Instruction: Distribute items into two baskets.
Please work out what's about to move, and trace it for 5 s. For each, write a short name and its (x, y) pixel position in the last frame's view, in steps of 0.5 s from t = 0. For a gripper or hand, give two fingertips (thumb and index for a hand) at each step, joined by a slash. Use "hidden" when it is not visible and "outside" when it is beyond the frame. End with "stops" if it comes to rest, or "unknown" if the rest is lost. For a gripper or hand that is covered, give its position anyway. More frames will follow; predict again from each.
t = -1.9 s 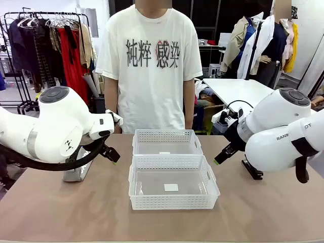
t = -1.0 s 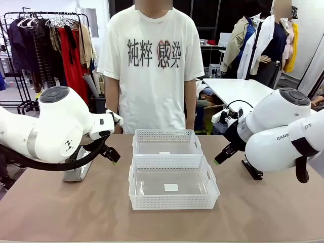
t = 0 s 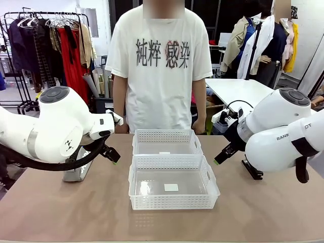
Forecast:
hand on the right: (193, 130)/(196, 135) (197, 132)/(199, 136) (197, 132)/(199, 136) (196, 132)/(198, 136) (195, 132)/(198, 136) (196, 132)/(198, 136) (204, 133)/(207, 136) (201, 132)/(204, 136) (197, 132)/(200, 136) (195, 132)/(197, 136) (194, 132)/(196, 136)
robot's left gripper: (116, 162)/(99, 152) (116, 162)/(99, 152) (120, 161)/(103, 151) (119, 154)/(103, 144) (116, 149)/(101, 140) (117, 151)/(103, 142) (114, 155)/(99, 145) (109, 160)/(94, 152) (130, 125)/(118, 137) (123, 93)/(119, 114) (124, 95)/(119, 115)
robot's right gripper: (230, 151)/(215, 161) (230, 151)/(215, 161) (228, 153)/(214, 163) (225, 150)/(209, 157) (224, 142)/(209, 146) (224, 144)/(208, 148) (224, 146)/(208, 150) (219, 148)/(202, 145) (210, 133)/(196, 118) (210, 107)/(202, 85) (209, 108)/(202, 85)

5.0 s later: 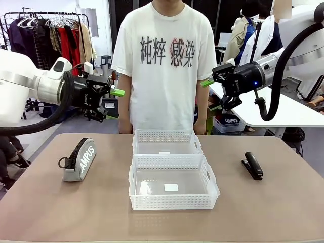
hand on the left: (132, 132)/(129, 137) (132, 132)/(129, 137) (131, 132)/(128, 137) (131, 132)/(128, 137) (130, 132)/(127, 137) (129, 127)/(126, 132) (120, 109)/(115, 118) (100, 116)/(86, 129) (103, 117)/(90, 129) (108, 117)/(94, 129) (110, 116)/(96, 129)
hand on the right: (194, 132)/(196, 136) (194, 132)/(196, 136) (193, 132)/(196, 136) (193, 132)/(195, 136) (192, 132)/(195, 136) (192, 132)/(194, 136) (190, 131)/(192, 135) (186, 129)/(188, 134) (186, 131)/(188, 135) (189, 130)/(191, 135) (191, 130)/(193, 135)
robot's left gripper: (124, 95)/(119, 115) (109, 76)/(108, 102) (102, 51)/(104, 80) (99, 32)/(102, 63) (98, 31)/(102, 61) (98, 28)/(102, 59) (98, 28)/(102, 59) (98, 28)/(102, 59) (98, 28)/(102, 59) (98, 28)/(102, 59) (100, 32)/(102, 62)
robot's right gripper: (209, 108)/(202, 85) (217, 88)/(214, 61) (224, 66)/(223, 36) (229, 59)/(230, 29) (238, 53)/(242, 22) (238, 55)/(242, 25) stops

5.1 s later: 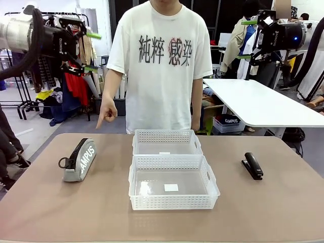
gray CAMPUS pencil case: (79, 160) (79, 160) (79, 160) (79, 160) (79, 160) (79, 160) (79, 160) (79, 160) (79, 159) (77, 155) (74, 151)
robot's left gripper: (101, 37)/(100, 66) (94, 73)/(76, 86) (88, 106)/(67, 105) (91, 107)/(70, 107) (89, 119)/(66, 117) (91, 134)/(69, 133) (93, 140)/(71, 140) (92, 148)/(70, 148) (86, 152)/(72, 153) (80, 153)/(77, 153) (77, 144)/(74, 144)

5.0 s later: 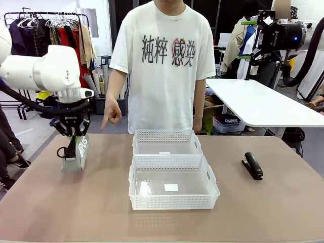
gray CAMPUS pencil case: (74, 151) (69, 125) (65, 97) (66, 81) (68, 78) (68, 78) (68, 78) (68, 78) (76, 79) (94, 76) (119, 74)
hand on the left: (114, 117)/(101, 130) (122, 114)/(119, 124) (128, 128)/(125, 132) (130, 132)/(126, 135) (133, 121)/(130, 125) (140, 111)/(139, 119) (145, 127)/(143, 143) (148, 129)/(147, 146) (152, 130)/(149, 147) stops
hand on the right: (193, 131)/(195, 135) (194, 131)/(196, 135) (193, 131)/(196, 136) (193, 131)/(195, 136) (192, 131)/(194, 135) (189, 129)/(191, 134) (186, 128)/(187, 133) (187, 128)/(188, 133) (193, 128)/(194, 133) (195, 129)/(196, 133) (196, 129)/(197, 133)
robot's left gripper: (77, 144)/(74, 144) (71, 120)/(69, 120) (66, 88)/(63, 88) (68, 69)/(65, 68) (68, 69)/(65, 69) (68, 69)/(65, 69) (68, 69)/(65, 69) (68, 69)/(65, 69) (74, 70)/(72, 70) (94, 68)/(93, 67) (118, 66)/(117, 65)

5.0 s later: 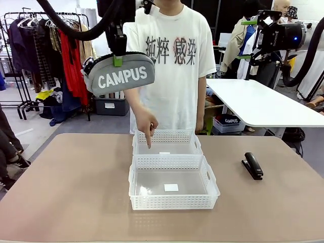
gray CAMPUS pencil case: (119, 74) (136, 83) (149, 99) (151, 101) (153, 103) stops
hand on the left: (152, 131)/(150, 148) (151, 113)/(148, 118) (127, 124)/(124, 127) (125, 125)/(122, 128) (124, 128)/(121, 130) (128, 128)/(125, 130) (129, 127)/(126, 130) (127, 128)/(124, 130) (126, 131)/(123, 133) (130, 129)/(127, 131) (134, 128)/(131, 130)
hand on the right: (196, 129)/(197, 133) (192, 117)/(196, 121) (194, 91)/(216, 61) (193, 93)/(209, 69) (189, 95)/(202, 74) (192, 98)/(206, 77) (194, 87)/(205, 91) (188, 125)/(193, 140) (189, 126)/(195, 142) (189, 124)/(194, 140) (188, 122)/(192, 139)
robot's left gripper: (118, 66)/(117, 65) (134, 74)/(133, 73) (146, 91)/(146, 90) (152, 95)/(151, 94) stops

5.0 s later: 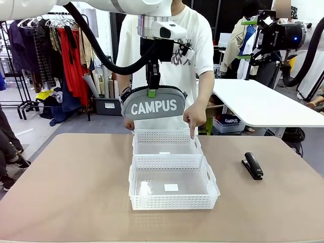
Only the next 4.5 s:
gray CAMPUS pencil case: (153, 103) (161, 122) (169, 140) (174, 157) (173, 169) (173, 177) (173, 179) stops
hand on the right: (188, 122)/(192, 139) (188, 122)/(192, 139) (188, 122)/(192, 139) (188, 123)/(191, 140) (187, 125)/(191, 142) (186, 127)/(190, 144) (186, 128)/(189, 145) stops
robot's left gripper: (152, 96)/(152, 95) (159, 112)/(159, 111) (171, 133)/(170, 132) (173, 150)/(173, 149) (171, 163)/(170, 161) (172, 170)/(172, 168) (173, 173)/(172, 169) (173, 174)/(172, 163) (173, 172)/(171, 159) (173, 172)/(171, 158)

